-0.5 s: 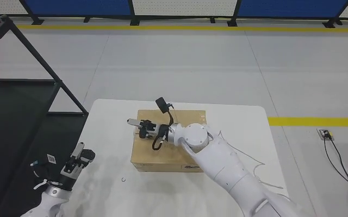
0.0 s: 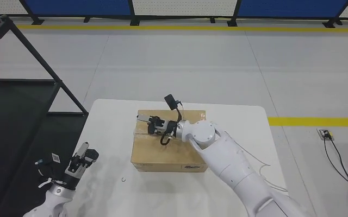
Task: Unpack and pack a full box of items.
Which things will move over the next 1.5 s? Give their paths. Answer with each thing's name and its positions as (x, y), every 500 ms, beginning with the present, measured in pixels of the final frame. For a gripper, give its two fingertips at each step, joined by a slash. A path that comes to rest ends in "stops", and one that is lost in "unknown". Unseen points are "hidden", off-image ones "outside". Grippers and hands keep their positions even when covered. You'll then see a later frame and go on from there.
robot's left gripper: (93, 151)/(85, 143) (103, 149)/(97, 141) (110, 146)/(106, 138) (105, 142)/(100, 133)
robot's right gripper: (138, 116)/(151, 127) (158, 117)/(170, 127) (182, 117)/(193, 128) (214, 112)/(218, 126)

